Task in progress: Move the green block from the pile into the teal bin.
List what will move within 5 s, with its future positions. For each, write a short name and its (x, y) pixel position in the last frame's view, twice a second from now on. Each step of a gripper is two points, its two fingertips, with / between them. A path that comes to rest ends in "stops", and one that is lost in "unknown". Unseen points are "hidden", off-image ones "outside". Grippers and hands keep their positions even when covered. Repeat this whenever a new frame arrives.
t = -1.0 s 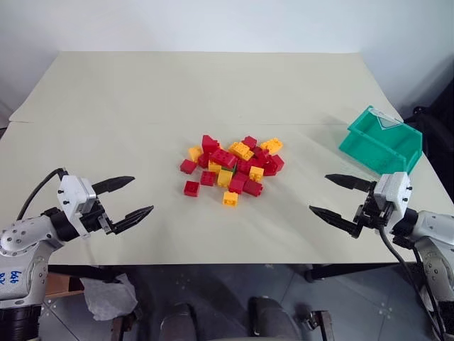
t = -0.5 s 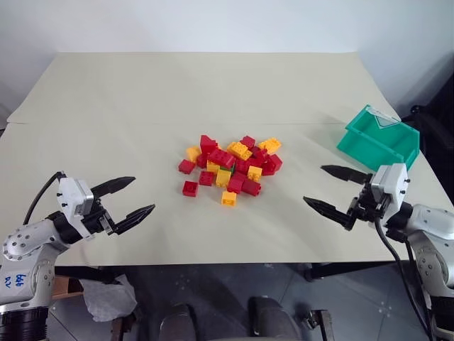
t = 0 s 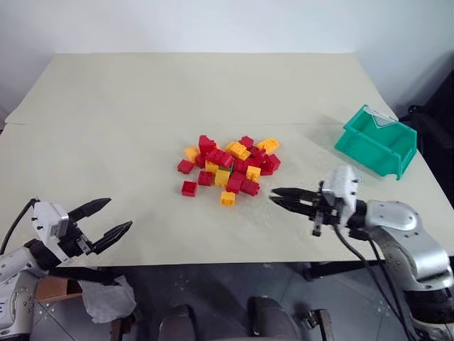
green block: (225, 168) (221, 169) (206, 168) (192, 184) (200, 181) (197, 181) (193, 182) (185, 187) (180, 188) (228, 166) (311, 130)
yellow block: (221, 178) (219, 178) (203, 183) (193, 198) (200, 197) (197, 197) (192, 197) (173, 213) (167, 219) (168, 218) (170, 217)
yellow block: (228, 198) (225, 199) (212, 200) (209, 206) (216, 205) (214, 207) (211, 209) (210, 214) (207, 216) (209, 215) (211, 215)
yellow block: (212, 166) (209, 167) (194, 165) (187, 167) (195, 166) (192, 166) (188, 166) (184, 165) (179, 165) (180, 164) (183, 163)
red block: (233, 185) (231, 185) (217, 187) (211, 194) (219, 193) (216, 195) (212, 197) (202, 195) stops
red block: (206, 144) (204, 144) (180, 142) (161, 150) (170, 148) (167, 148) (163, 149) (161, 149) (157, 150) (158, 149) (162, 148)
yellow block: (192, 153) (189, 153) (173, 155) (166, 157) (175, 155) (172, 155) (168, 156) (166, 156) (161, 156) (162, 155) (166, 154)
long red block: (220, 158) (217, 158) (202, 149) (196, 152) (204, 151) (202, 151) (199, 152) (196, 150) (193, 150) (195, 150) (198, 150)
left gripper: (111, 199)/(133, 222) (139, 195)/(158, 220) (142, 188)/(162, 211) (137, 186)/(158, 208) (133, 189)/(154, 212) (133, 191)/(153, 214) (133, 193)/(153, 216) (134, 189)/(154, 213) (134, 188)/(155, 211) (154, 181)/(172, 206) (185, 170)/(201, 198)
right gripper: (271, 190)/(270, 198) (219, 172)/(219, 174) (208, 151)/(209, 154) (201, 173)/(200, 179) (261, 175)/(254, 198) (237, 170)/(231, 195) (207, 165)/(202, 190) (191, 171)/(185, 197) (184, 177)/(176, 204) (228, 159)/(220, 179) (306, 126)/(298, 139)

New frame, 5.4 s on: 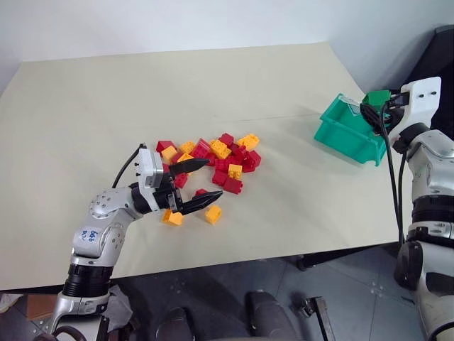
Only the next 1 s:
left gripper: (210, 161)/(223, 192) (182, 163)/(199, 191) (148, 169)/(165, 195)
right gripper: (369, 99)/(360, 106) (358, 116)/(342, 132) (343, 141)/(321, 166)

